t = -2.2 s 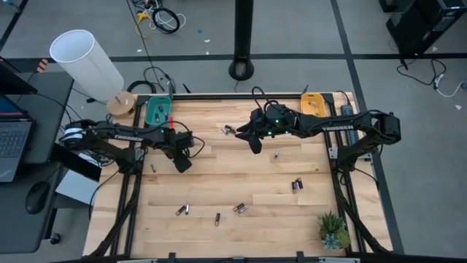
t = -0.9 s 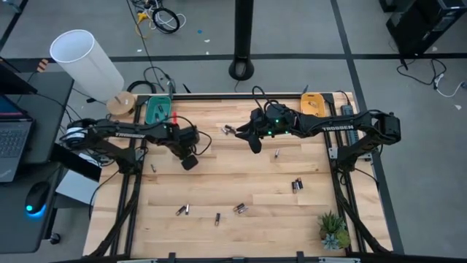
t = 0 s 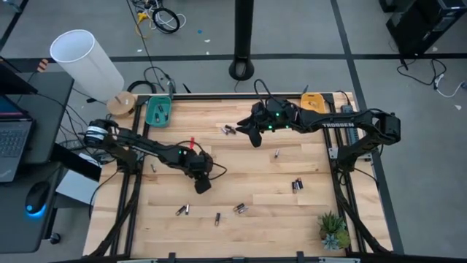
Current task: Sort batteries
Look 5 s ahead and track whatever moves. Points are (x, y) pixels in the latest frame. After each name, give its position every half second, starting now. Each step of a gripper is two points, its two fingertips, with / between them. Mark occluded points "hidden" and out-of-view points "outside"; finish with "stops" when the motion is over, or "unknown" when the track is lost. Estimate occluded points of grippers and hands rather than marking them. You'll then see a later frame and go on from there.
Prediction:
robot's left gripper: (203, 174)/(207, 182) (202, 175)/(206, 181) (204, 166)/(208, 173) (207, 166)/(212, 172) (201, 167)/(206, 172) (202, 168)/(206, 173) (203, 168)/(207, 172) (204, 170)/(205, 171) (207, 170)/(208, 171) (208, 152)/(209, 152) (225, 135)/(225, 136)
robot's right gripper: (236, 129)/(237, 124) (236, 130)/(237, 125) (236, 135)/(237, 130) (239, 141)/(240, 135) (240, 146)/(240, 140) (239, 149)/(239, 143) (240, 150)/(240, 144) (240, 150)/(240, 144) (240, 149)/(240, 143) (240, 156)/(240, 149) (238, 156)/(237, 150)

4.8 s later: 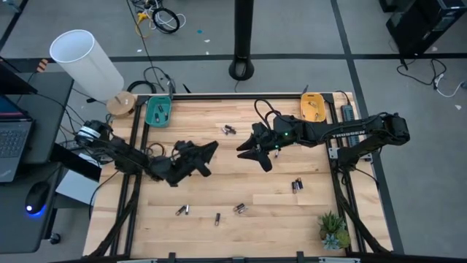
robot's left gripper: (218, 142)/(219, 143) (229, 125)/(229, 126) (231, 121)/(231, 121) (228, 116)/(228, 116) (227, 115)/(227, 115) (231, 111)/(232, 111) (232, 109)/(233, 109) stops
robot's right gripper: (238, 156)/(237, 150) (238, 157)/(236, 151) (236, 153)/(235, 146) (233, 144)/(234, 136) (233, 138)/(234, 128) (233, 128)/(237, 116) (232, 124)/(237, 111) (229, 126)/(233, 112) (230, 122)/(235, 109) (229, 123)/(233, 109) (229, 127)/(233, 110)

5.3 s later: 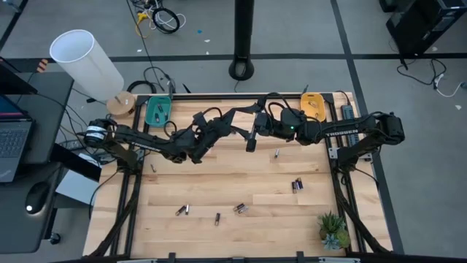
small silver battery: hidden hidden hidden hidden (234, 110) (237, 105) (248, 96) hidden hidden hidden hidden
robot's right gripper: (229, 126)/(233, 110) (230, 122)/(233, 109) (230, 121)/(233, 110) (230, 122)/(233, 111) (231, 117)/(235, 107) (232, 113)/(237, 103) (251, 99)/(259, 91) (282, 101)/(289, 95) (303, 108)/(309, 102) (308, 115)/(314, 109) (308, 116)/(316, 109)

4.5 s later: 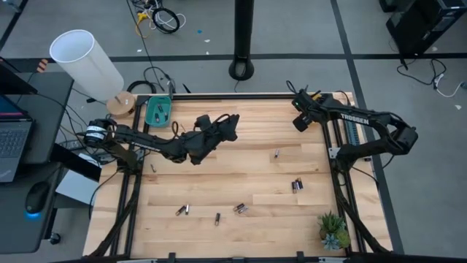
robot's left gripper: (235, 115)/(239, 115) (236, 116)/(240, 116) (239, 122)/(244, 123) (242, 133)/(246, 135) stops
robot's right gripper: (308, 115)/(314, 109) (308, 116)/(316, 109) (302, 118)/(310, 110) (279, 137)/(284, 129) (277, 164)/(279, 153) (279, 164)/(281, 151) (279, 164)/(280, 152) (277, 159)/(281, 149) (275, 155)/(282, 146) (274, 157)/(281, 149) (276, 155)/(277, 154)

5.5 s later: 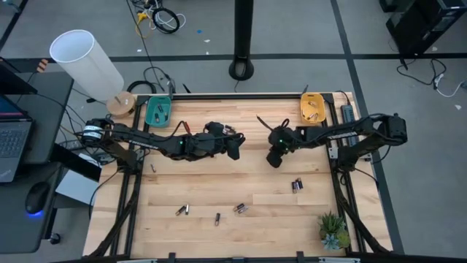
robot's left gripper: (241, 135)/(246, 138) (234, 168)/(238, 173) (232, 166)/(237, 170) stops
robot's right gripper: (270, 150)/(270, 150) (269, 166)/(269, 163) (265, 181)/(265, 171) (266, 167)/(267, 159) (264, 168)/(265, 161) (264, 171)/(265, 165) (265, 166)/(265, 165) (262, 163)/(263, 163) (269, 172)/(270, 165) (270, 173)/(271, 163) (265, 172)/(266, 167)

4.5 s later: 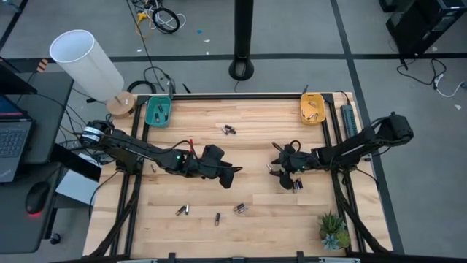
small silver battery: (269, 167) hidden hidden hidden hidden hidden hidden hidden (312, 105) stops
robot's left gripper: (233, 165)/(237, 169) (232, 165)/(237, 169) (232, 164)/(237, 168) (234, 160)/(239, 164) (243, 142)/(247, 144) (244, 124)/(248, 126) (244, 121)/(248, 124) (245, 148)/(248, 152) (237, 188)/(239, 193) (230, 206)/(233, 211) (211, 222)/(214, 224)
robot's right gripper: (270, 173)/(271, 163) (265, 172)/(266, 167) (265, 169)/(265, 168) (257, 166)/(257, 165) (277, 129)/(278, 128) (310, 105)/(311, 104) (307, 108)/(313, 103) (273, 128)/(275, 123) (266, 156)/(267, 151) stops

